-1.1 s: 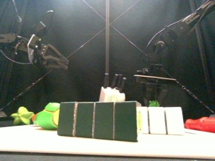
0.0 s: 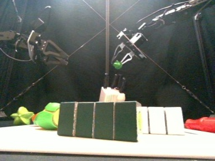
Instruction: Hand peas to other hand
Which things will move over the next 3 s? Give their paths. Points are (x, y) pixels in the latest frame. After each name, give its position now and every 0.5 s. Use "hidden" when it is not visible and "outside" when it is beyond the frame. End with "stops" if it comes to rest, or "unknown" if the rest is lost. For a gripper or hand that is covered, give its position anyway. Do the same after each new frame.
green toy pea pod: (117, 65) (109, 62) (108, 66) (107, 68) stops
robot's left gripper: (58, 56) (64, 41) (84, 47) (93, 55) (97, 61) stops
robot's right gripper: (119, 59) (111, 56) (110, 60) (109, 62) stops

